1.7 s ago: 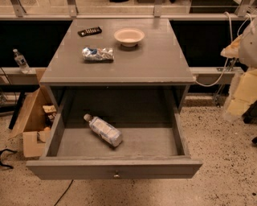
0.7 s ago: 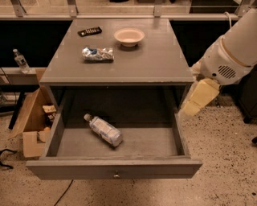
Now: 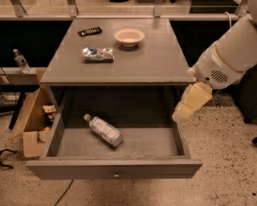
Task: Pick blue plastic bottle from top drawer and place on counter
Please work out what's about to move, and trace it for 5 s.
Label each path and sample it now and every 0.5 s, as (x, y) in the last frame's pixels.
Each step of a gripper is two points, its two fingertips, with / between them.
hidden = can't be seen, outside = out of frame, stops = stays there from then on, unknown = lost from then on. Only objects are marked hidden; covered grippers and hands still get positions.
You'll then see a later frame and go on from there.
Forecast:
robot gripper with yellow fingers: (176, 120)/(188, 72) (153, 128)/(171, 89) (144, 130)/(165, 94) (139, 130)/(160, 95) (126, 133)/(146, 102) (115, 135)/(135, 107) (108, 134)/(127, 108) (101, 134)/(119, 110) (97, 137)/(115, 114) (95, 140)/(113, 118) (94, 144)/(111, 122)

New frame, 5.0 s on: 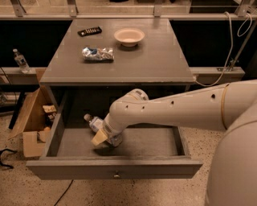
plastic bottle with blue and white label: (104, 130) (107, 130) (109, 129) (114, 128) (127, 126) (140, 123) (147, 120) (152, 111) (162, 87) (168, 66) (167, 55)
robot gripper with yellow fingers: (94, 144)/(111, 122) (99, 142)/(113, 123) (104, 140)/(115, 125) (112, 138)/(121, 125) (126, 137)/(136, 122) (141, 136)/(150, 118) (147, 133)/(156, 114) (151, 122)/(161, 104) (160, 99)/(171, 80) (164, 75)/(175, 58) (162, 63)/(173, 47)

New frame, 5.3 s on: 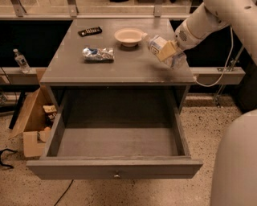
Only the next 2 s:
plastic bottle with blue and white label: (165, 51) (162, 52) (161, 54) (160, 57) (160, 60)
robot gripper with yellow fingers: (159, 59)/(170, 43) (156, 59)/(167, 43) (155, 57)/(167, 41) (155, 56)/(169, 37) (156, 54)/(171, 34)

